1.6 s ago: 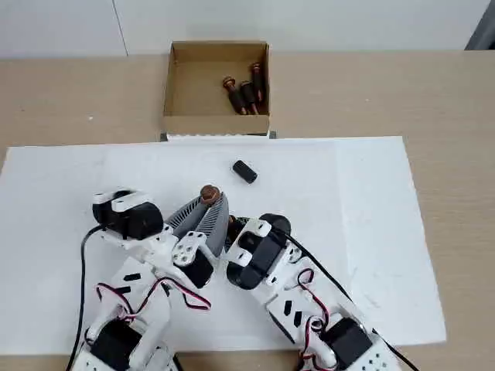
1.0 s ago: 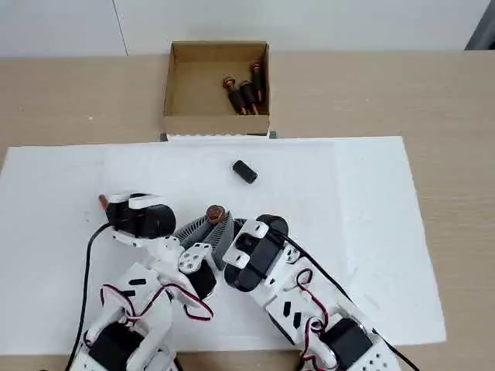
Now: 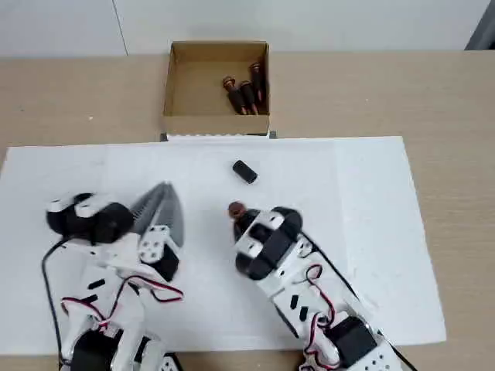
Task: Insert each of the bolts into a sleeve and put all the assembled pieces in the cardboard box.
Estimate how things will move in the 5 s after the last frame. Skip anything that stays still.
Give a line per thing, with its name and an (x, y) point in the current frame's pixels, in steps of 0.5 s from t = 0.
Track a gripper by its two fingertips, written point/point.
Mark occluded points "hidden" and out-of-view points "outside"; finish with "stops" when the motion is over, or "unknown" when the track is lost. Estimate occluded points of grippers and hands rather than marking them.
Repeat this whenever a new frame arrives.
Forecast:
copper bolt: (244, 221) hidden hidden hidden hidden hidden (222, 84) (221, 85) hidden (221, 85) (221, 85)
black sleeve: (245, 222) hidden hidden hidden hidden hidden (221, 78) (220, 79) hidden (220, 79) (220, 79)
left gripper: (163, 183)/(170, 184) (153, 198)/(161, 198) (143, 213)/(151, 213) (139, 219)/(148, 219) stops
right gripper: (236, 226)/(251, 214) (238, 160)/(254, 151) (241, 94)/(256, 87) (233, 73)/(248, 65) (217, 80)/(233, 69) (212, 82)/(231, 68) (212, 88)/(233, 72) (217, 98)/(238, 83) (223, 104)/(244, 91) (226, 119)/(250, 108) (228, 149)/(251, 137)

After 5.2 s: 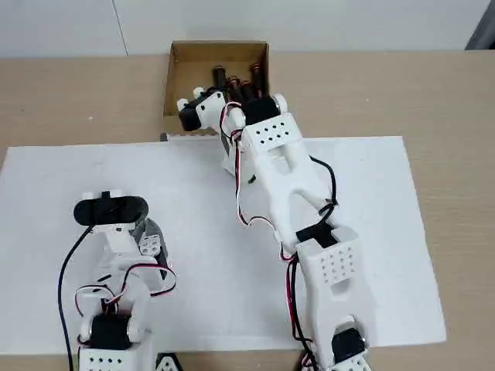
copper bolt: hidden hidden hidden hidden hidden hidden (111, 219) (111, 219) (111, 219) (111, 219) (124, 221)
white paper sheet: (221, 238) (221, 238) (221, 238) (221, 238) (221, 238) (221, 238) (221, 238) (221, 238) (221, 238) (221, 238) (231, 239)
left gripper: (139, 219)/(148, 219) (139, 219)/(148, 219) (139, 219)/(148, 219) (139, 219)/(148, 219) (132, 214)/(141, 214) (114, 202)/(124, 201) (89, 206)/(99, 204) (84, 215)/(101, 209) (87, 224)/(108, 218) (87, 227)/(109, 221) (104, 225)/(124, 219)
right gripper: (228, 161)/(251, 148) (234, 175)/(257, 161) (238, 175)/(253, 166) (248, 143)/(263, 135) (302, 170)/(318, 166) (364, 209)/(380, 209) (375, 231)/(391, 234) (375, 231)/(391, 235) (374, 225)/(390, 228) (374, 224)/(390, 227) (364, 220)/(381, 222)

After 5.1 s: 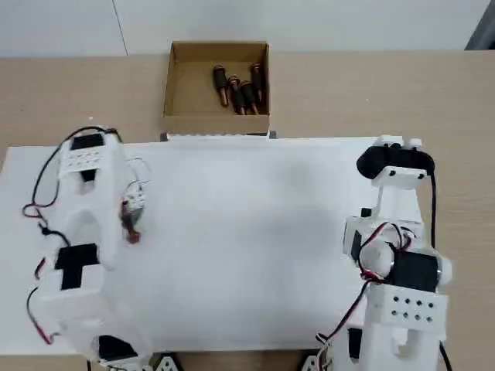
copper bolt: (128, 221) (136, 181) (134, 189) (132, 196) (131, 203) stops
left gripper: (108, 224)/(128, 219) (118, 190)/(130, 185) (110, 194)/(123, 182) (103, 198)/(116, 179) (99, 198)/(115, 175) (113, 185)/(142, 167) (112, 180)/(141, 183) (111, 179)/(140, 199) (115, 190)/(143, 216) (126, 194)/(144, 214) (132, 193)/(140, 205)
right gripper: (362, 219)/(379, 220) (362, 219)/(379, 220) (364, 222)/(380, 224) (365, 225)/(382, 227) (368, 228)/(384, 231) (374, 230)/(390, 233) stops

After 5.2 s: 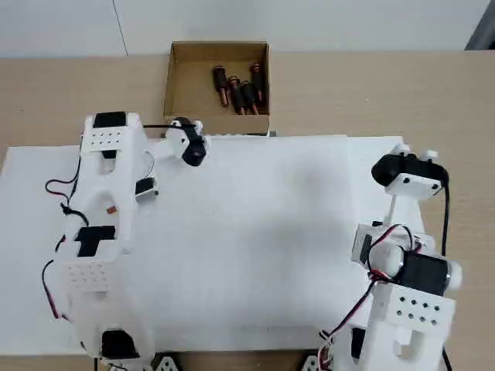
copper bolt: (134, 200) hidden (189, 150) (197, 183) (198, 189) (200, 189) (209, 195) (218, 202) (226, 212) (232, 218) (237, 220)
black sleeve: hidden hidden (391, 228) hidden hidden (259, 215) (245, 220) (239, 220) stops
left gripper: (135, 192)/(142, 203) (141, 156)/(150, 165) (189, 128)/(203, 135) (191, 162)/(207, 164) (185, 174)/(203, 174) (181, 177)/(198, 173) (188, 184)/(206, 179) (199, 191)/(217, 187) (208, 205)/(226, 201) (207, 210)/(233, 213) (201, 209)/(241, 222)
right gripper: (374, 230)/(390, 233) (376, 224)/(392, 227) (379, 232)/(399, 234) (352, 232)/(370, 230) (297, 224)/(315, 217) (250, 222)/(268, 211) (236, 226)/(252, 212) (229, 225)/(244, 210) (229, 224)/(241, 208) stops

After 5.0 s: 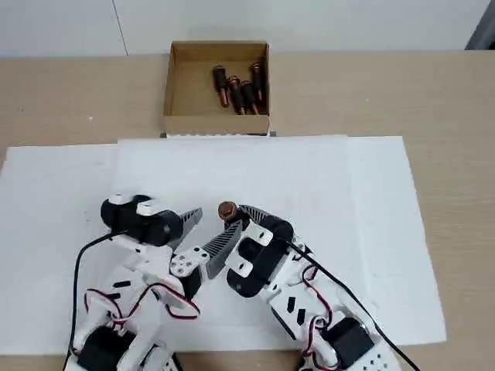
copper bolt: (237, 220) (262, 211) (286, 202) hidden hidden hidden hidden (213, 111) hidden hidden hidden
black sleeve: (238, 220) (262, 211) (286, 203) hidden hidden hidden hidden (210, 111) hidden hidden hidden
left gripper: (201, 209)/(241, 222) (176, 205)/(203, 213) (151, 202)/(166, 204) (142, 201)/(151, 201) stops
right gripper: (229, 224)/(241, 206) (252, 213)/(267, 200) (275, 202)/(294, 195) (269, 153)/(288, 147) (245, 77)/(262, 71) (219, 73)/(235, 65) (212, 78)/(231, 67) (209, 80)/(233, 67) (218, 75)/(242, 62) (235, 66)/(257, 55) (300, 87)/(319, 82)

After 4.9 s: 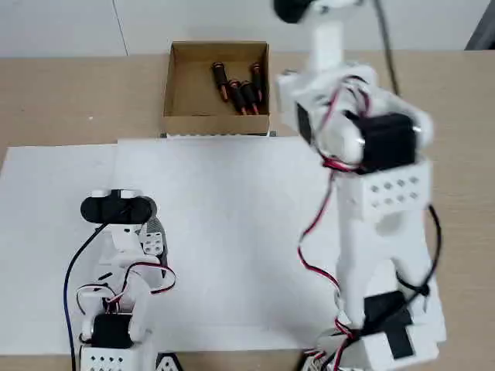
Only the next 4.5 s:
right gripper: (288, 78)/(308, 73) (350, 121)/(366, 118) (343, 159)/(354, 158) (331, 196)/(341, 195) (323, 225)/(332, 223) (326, 234)/(335, 232) (333, 233)/(341, 232) stops

